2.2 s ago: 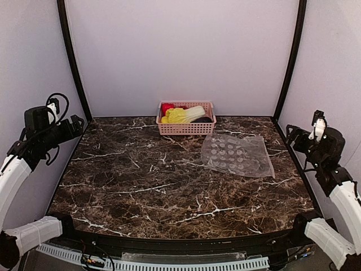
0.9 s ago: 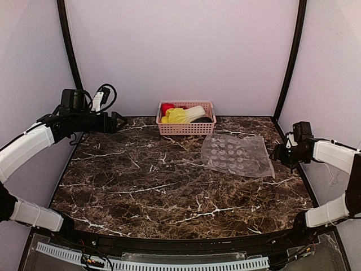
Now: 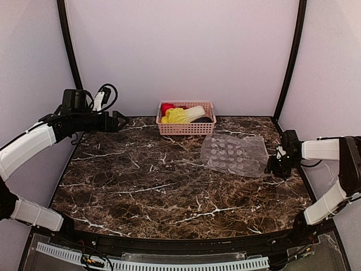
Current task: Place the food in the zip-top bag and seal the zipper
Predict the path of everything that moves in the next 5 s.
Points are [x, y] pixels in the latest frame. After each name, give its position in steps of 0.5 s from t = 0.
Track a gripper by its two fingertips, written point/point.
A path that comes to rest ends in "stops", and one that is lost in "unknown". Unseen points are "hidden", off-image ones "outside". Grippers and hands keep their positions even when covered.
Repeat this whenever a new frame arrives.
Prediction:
clear zip-top bag: [237, 155] [236, 155] [231, 146] [223, 133] [199, 151] [185, 158] [184, 161] [186, 163] [188, 161] [189, 158] [194, 170]
robot's left gripper: [113, 120]/[129, 121] [114, 120]/[129, 121] [119, 121]/[133, 123] [145, 106]/[154, 109] [155, 117]/[159, 120] [155, 116]/[157, 117] [157, 116]/[157, 116] [158, 118]/[158, 117] [159, 119]/[159, 119] [158, 120]/[158, 120] [170, 140]/[170, 140]
robot's right gripper: [266, 171]/[275, 174] [269, 173]/[272, 174] [264, 153]/[264, 153] [244, 139]/[244, 139] [218, 153]/[218, 153] [216, 153]/[216, 153] [213, 157]/[213, 157] [213, 157]/[213, 157] [214, 154]/[214, 154] [216, 150]/[217, 140] [206, 125]/[209, 118]

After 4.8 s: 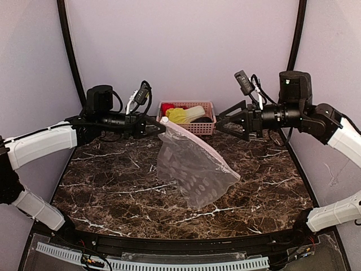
clear zip-top bag: [193, 167] [195, 174] [197, 182] [199, 186] stops
robot's left gripper: [165, 129]/[165, 129] [172, 148]/[172, 148] [173, 150]/[173, 150] [173, 150]/[173, 150] [173, 150]/[173, 150] [175, 146]/[173, 153] [176, 145]/[175, 149] [177, 147]/[176, 150] stops
robot's right gripper: [216, 127]/[219, 118] [190, 136]/[193, 132] [179, 140]/[181, 138] [174, 146]/[176, 145] [173, 143]/[174, 142] stops

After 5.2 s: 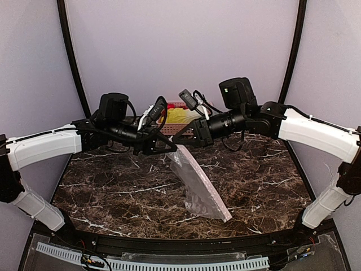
clear zip-top bag: [197, 185] [195, 181] [193, 177] [189, 172] [185, 167] [182, 164] [178, 160] [172, 157] [168, 153] [163, 150] [157, 145]
robot's left gripper: [175, 147]/[175, 148] [173, 143]/[173, 143] [171, 141]/[171, 141] [167, 137]/[167, 137] [163, 132]/[163, 132] [161, 130]/[161, 130] [156, 125]/[156, 125] [152, 121]/[152, 121] [146, 117]/[147, 117] [140, 113]/[141, 113] [133, 108]/[133, 108]

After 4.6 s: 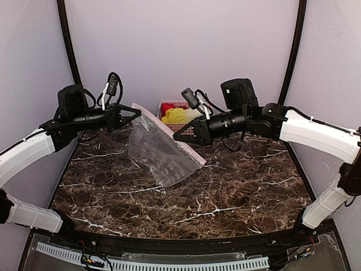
clear zip-top bag: [162, 148] [155, 143] [152, 142] [149, 140] [146, 138] [144, 136] [153, 146] [168, 161] [169, 160] [169, 159] [181, 149]
robot's left gripper: [139, 111]/[139, 112] [132, 107]/[132, 107] [128, 104]/[128, 104] [125, 102]/[125, 103] [123, 102]/[123, 102] [121, 101]/[121, 101] [138, 109]/[138, 109] [148, 122]/[148, 123] [149, 125]/[149, 125] [150, 126]/[149, 126] [150, 119]/[150, 126]
robot's right gripper: [175, 138]/[175, 138] [175, 140]/[176, 139] [176, 140]/[177, 140] [176, 141]/[177, 140] [177, 142]/[178, 142] [177, 143]/[178, 143] [185, 138]/[193, 132] [198, 130]/[207, 122] [190, 144]/[196, 138] [189, 145]/[192, 142] [205, 132]/[205, 132]

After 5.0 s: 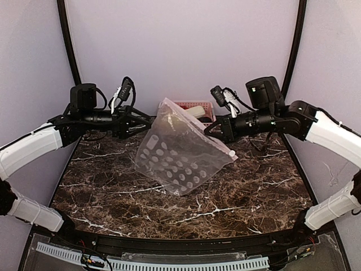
clear zip-top bag: [181, 149] [234, 129] [240, 148] [226, 157] [222, 158] [223, 158] [223, 158] [223, 157] [225, 156] [231, 153] [232, 153]
robot's left gripper: [150, 119]/[150, 126] [139, 112]/[147, 115] [164, 143]/[175, 142] [182, 163]/[194, 157] [189, 158]/[200, 152] [190, 159]/[200, 155] [195, 160]/[199, 158] [188, 165]/[189, 164] [191, 164]/[193, 163] [178, 150]/[190, 149] [155, 122]/[168, 121]
robot's right gripper: [205, 132]/[205, 132] [257, 110]/[257, 110] [230, 149]/[231, 149] [208, 155]/[208, 155] [204, 156]/[204, 156] [205, 155]/[205, 155] [206, 154]/[206, 154] [220, 143]/[220, 143] [220, 144]/[220, 144] [225, 144]/[225, 144] [225, 145]/[225, 145]

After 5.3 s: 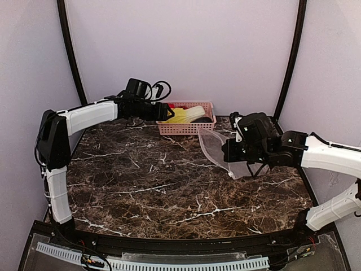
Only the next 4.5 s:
napa cabbage: [185, 115] [185, 115] [185, 115] [185, 115] [185, 114] [183, 107] [174, 87] [172, 105] [177, 120] [187, 132]
robot's left gripper: [162, 115]/[173, 115] [166, 118]/[177, 118] [167, 118]/[178, 117] [173, 117]/[182, 115] [179, 114]/[180, 114] [179, 101]/[180, 101] [175, 73]/[176, 73] [174, 90]/[174, 90] [179, 114]/[179, 114] [189, 117]/[189, 117]
robot's right gripper: [223, 148]/[223, 148] [220, 149]/[220, 149] [218, 150]/[218, 150] [216, 151]/[216, 151] [217, 151]/[217, 151] [220, 147]/[220, 147] [223, 145]/[223, 145] [226, 144]/[226, 144] [228, 143]/[228, 143] [229, 142]/[229, 142]

